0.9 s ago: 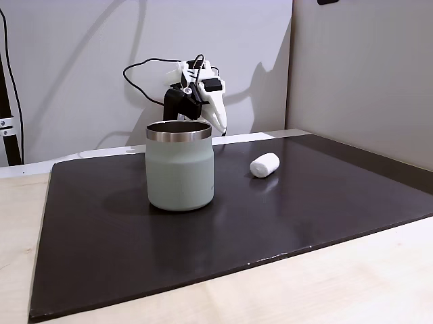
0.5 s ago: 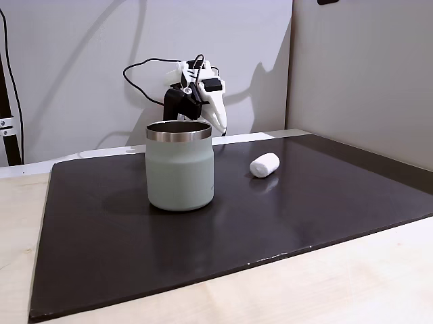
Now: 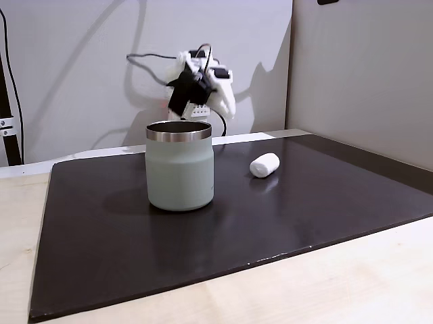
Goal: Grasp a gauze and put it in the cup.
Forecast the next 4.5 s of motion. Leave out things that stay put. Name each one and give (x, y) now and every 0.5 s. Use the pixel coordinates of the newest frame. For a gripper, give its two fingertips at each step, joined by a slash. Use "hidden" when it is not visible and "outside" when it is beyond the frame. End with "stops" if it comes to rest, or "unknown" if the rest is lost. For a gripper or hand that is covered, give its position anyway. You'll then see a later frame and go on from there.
white gauze roll: (265, 165) (265, 165) (265, 165) (265, 165) (265, 165) (266, 159) (266, 122) (243, 77) (217, 92) (192, 107)
white robot gripper: (233, 117)/(230, 119) (251, 96)/(239, 108) (260, 122)/(244, 128) (268, 149)/(249, 148) (277, 176)/(254, 168) (270, 166)/(261, 161) (267, 130)/(261, 125) (242, 82)/(243, 79) (215, 89)/(225, 88) (188, 96)/(208, 96)

